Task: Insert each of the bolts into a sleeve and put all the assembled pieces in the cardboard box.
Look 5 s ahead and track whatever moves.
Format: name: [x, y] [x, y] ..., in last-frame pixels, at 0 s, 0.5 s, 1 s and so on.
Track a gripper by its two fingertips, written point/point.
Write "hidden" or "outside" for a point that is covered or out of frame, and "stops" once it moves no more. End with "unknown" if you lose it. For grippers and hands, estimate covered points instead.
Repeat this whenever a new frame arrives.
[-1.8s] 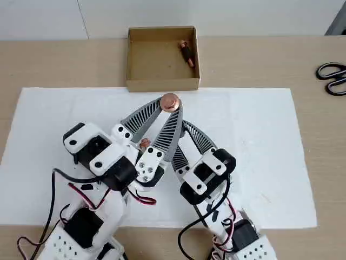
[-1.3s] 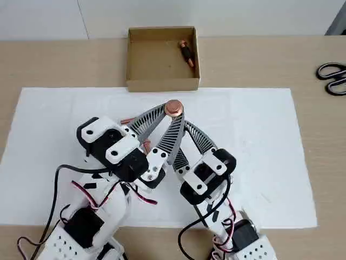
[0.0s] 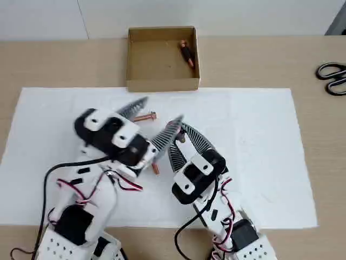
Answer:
copper bolt: [178, 130] [184, 101] [190, 72] [186, 53] [170, 52] [169, 60] stops
black sleeve: [178, 133] hidden hidden hidden hidden hidden hidden hidden [167, 63] stops
left gripper: [148, 97]/[183, 115] [116, 96]/[139, 107] [84, 95]/[95, 99] [64, 98]/[68, 98] [64, 108]/[68, 108] [65, 108]/[69, 108] [50, 116]/[54, 116] [12, 135]/[16, 134] [0, 145]/[2, 145] stops
right gripper: [170, 129]/[182, 123] [177, 101]/[189, 96] [184, 73]/[195, 69] [181, 54]/[191, 51] [165, 52]/[176, 52] [162, 59]/[175, 60] [158, 63]/[174, 64] [143, 82]/[159, 82] [123, 111]/[138, 113] [115, 128]/[131, 130] [117, 131]/[133, 134]

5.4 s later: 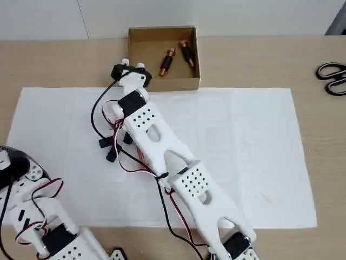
black sleeve: [130, 135] [130, 134] [129, 133] hidden hidden hidden [198, 143] [207, 141] [221, 137] [224, 136] [224, 136]
left gripper: [0, 146]/[0, 145] [0, 146]/[0, 145] [0, 146]/[0, 145] [28, 142]/[30, 141] [56, 138]/[60, 137] [68, 141]/[73, 140] [78, 149]/[84, 150] [94, 141]/[100, 147] [109, 120]/[116, 135] [128, 109]/[133, 124] [136, 111]/[140, 125]
right gripper: [122, 131]/[137, 134] [122, 133]/[136, 136] [123, 132]/[134, 134] [137, 126]/[148, 127] [152, 121]/[162, 120] [169, 131]/[179, 129] [184, 141]/[194, 136] [198, 139]/[208, 134] [213, 134]/[225, 131] [216, 133]/[228, 131] [216, 133]/[228, 131]

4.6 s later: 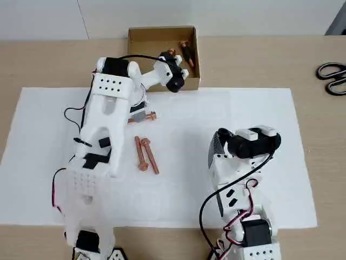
copper bolt: [139, 118] [139, 118] hidden hidden hidden hidden [129, 90] [161, 105] [168, 108] [167, 107] [174, 110]
black sleeve: [224, 136] [224, 136] [221, 137] [218, 137] [211, 138] [202, 133] [195, 125] [188, 126] [182, 129] [186, 125] [186, 126]
left gripper: [131, 107]/[136, 122] [137, 112]/[141, 126] [137, 112]/[140, 124] [137, 112]/[140, 121] [134, 120]/[137, 126] [126, 109]/[135, 113] [121, 86]/[136, 87] [147, 96]/[166, 95] [156, 96]/[174, 97] [157, 96]/[174, 97] [165, 99]/[182, 101]
right gripper: [216, 133]/[228, 131] [216, 133]/[228, 131] [213, 134]/[225, 131] [210, 134]/[222, 131] [204, 136]/[216, 133] [195, 131]/[207, 126] [188, 122]/[201, 116] [181, 124]/[194, 117] [175, 127]/[187, 120] [179, 124]/[191, 116] [179, 123]/[191, 116]

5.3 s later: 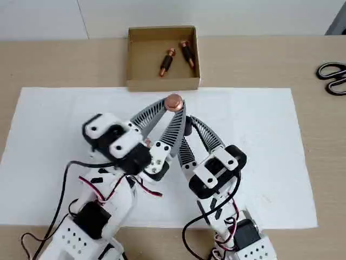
copper bolt: [176, 110] [178, 113] [176, 114] [179, 121] [181, 124] [187, 125] [203, 122] [220, 119] hidden hidden hidden
black sleeve: [186, 126] [186, 126] [181, 127] [180, 129] [180, 130] [187, 127] [203, 125] [220, 123] hidden hidden hidden
left gripper: [167, 99]/[184, 101] [169, 101]/[185, 105] [168, 102]/[184, 106] [171, 109]/[187, 114] [174, 113]/[191, 121] [169, 117]/[187, 129] [126, 113]/[137, 119] [83, 108]/[87, 109] [83, 107]/[87, 108] [43, 112]/[47, 112] [43, 112]/[46, 112]
right gripper: [179, 123]/[191, 116] [179, 123]/[191, 116] [175, 126]/[187, 119] [174, 127]/[188, 119] [174, 128]/[188, 119] [180, 125]/[194, 117] [196, 121]/[210, 114] [212, 116]/[226, 110] [212, 63]/[224, 58] [175, 48]/[185, 44] [175, 51]/[187, 47]

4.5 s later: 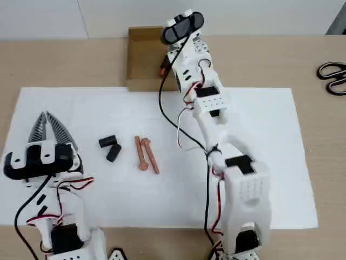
black sleeve: [114, 153] [114, 153] [114, 153] [114, 153] [114, 153] [114, 153] [114, 153] [114, 153] [114, 153] hidden [119, 158]
left gripper: [43, 112]/[47, 112] [43, 112]/[46, 112] [42, 113]/[46, 112] [35, 115]/[39, 114] [11, 122]/[16, 120] outside outside outside outside outside outside
right gripper: [175, 48]/[185, 44] [175, 51]/[187, 47] [175, 53]/[188, 51] [169, 61]/[183, 59] [139, 91]/[154, 87] [107, 127]/[120, 121] [107, 138]/[117, 127] [115, 125]/[121, 112] [107, 145]/[110, 130] [106, 152]/[108, 137] [112, 148]/[114, 137]

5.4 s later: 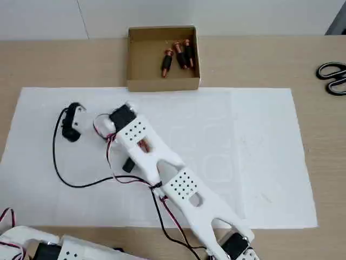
black sleeve: hidden hidden hidden hidden hidden [233, 127] [235, 124] [234, 124] [234, 124] [224, 123] [211, 120]
copper bolt: [151, 155] [151, 155] [151, 155] [151, 155] [151, 155] [151, 155] [151, 155] [152, 155] [154, 151] [154, 121] [145, 80]
left gripper: outside outside [57, 141]/[63, 140] [81, 137]/[86, 137] [107, 131]/[114, 132] [123, 137]/[131, 137] [134, 146]/[150, 144] [141, 149]/[160, 146] [145, 144]/[157, 141] [145, 110]/[154, 109] [135, 67]/[147, 64]
right gripper: [121, 138]/[124, 127] [152, 128]/[157, 118] [183, 119]/[190, 110] [197, 131]/[206, 123] [212, 140]/[223, 134] [227, 124]/[240, 121] [227, 121]/[241, 118] [227, 121]/[241, 118] [227, 121]/[241, 118] [217, 119]/[230, 115] [203, 117]/[217, 111]

